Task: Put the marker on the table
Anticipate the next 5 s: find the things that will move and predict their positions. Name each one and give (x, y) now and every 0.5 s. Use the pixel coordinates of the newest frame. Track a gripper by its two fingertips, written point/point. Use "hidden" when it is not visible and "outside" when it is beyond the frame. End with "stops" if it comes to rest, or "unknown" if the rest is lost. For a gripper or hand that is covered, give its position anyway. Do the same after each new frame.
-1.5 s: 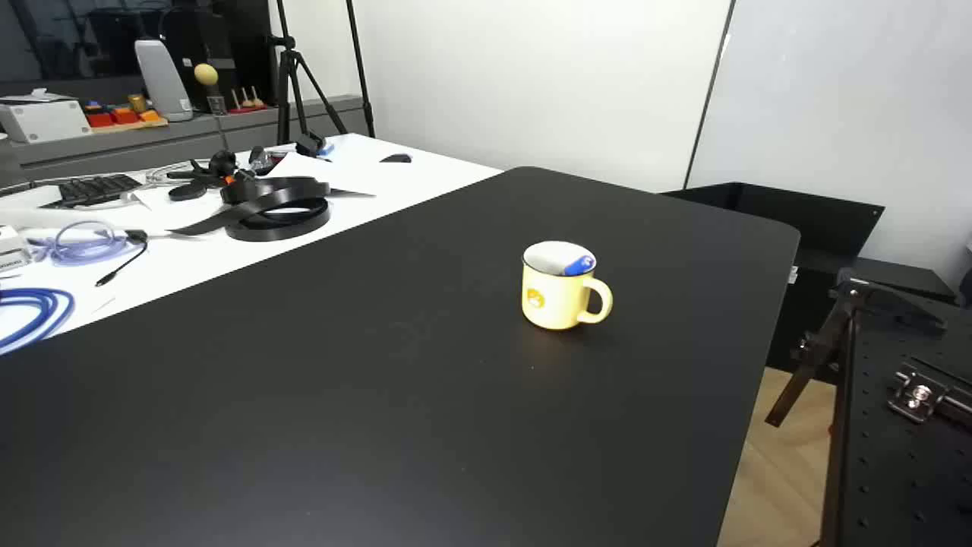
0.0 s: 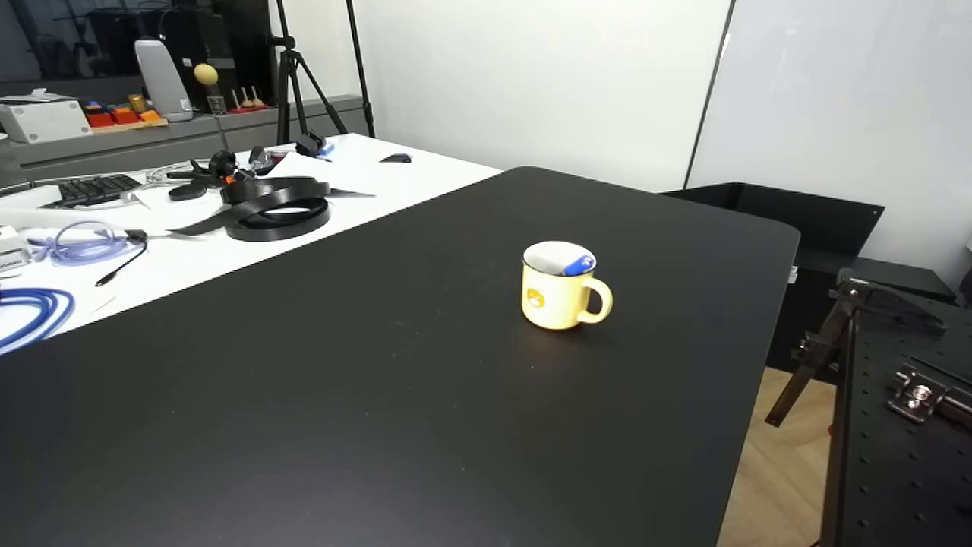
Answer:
white marker with blue cap: (560, 286) (560, 286) (560, 286) (560, 286) (560, 286) (560, 286) (561, 285) (564, 276) (566, 249) (558, 213) (533, 227)
gripper: outside (731, 62)/(714, 71) (712, 90)/(693, 104) (647, 162)/(630, 187) (594, 208)/(581, 239) (590, 234)/(578, 267) (590, 251)/(583, 273) (589, 256)/(587, 263) (595, 222)/(593, 229) (588, 178)/(587, 185) (560, 201)/(558, 208)

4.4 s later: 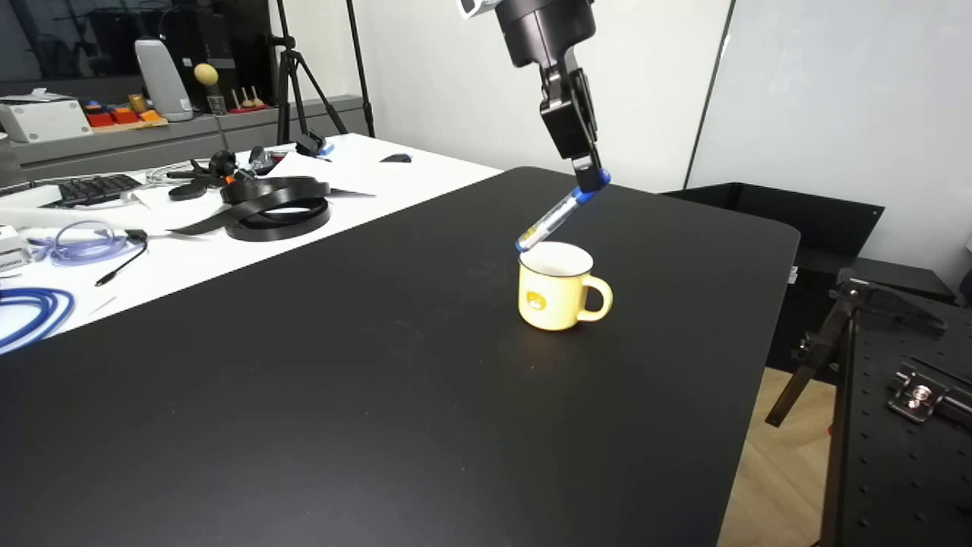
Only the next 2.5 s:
white marker with blue cap: (563, 211) (535, 221) (529, 259) (521, 296) (518, 340) (516, 375)
gripper: (592, 182)/(591, 189) (563, 192)/(562, 200) (558, 235)/(556, 243) (551, 270)/(550, 278) (546, 302)/(546, 313) (565, 303)/(560, 333)

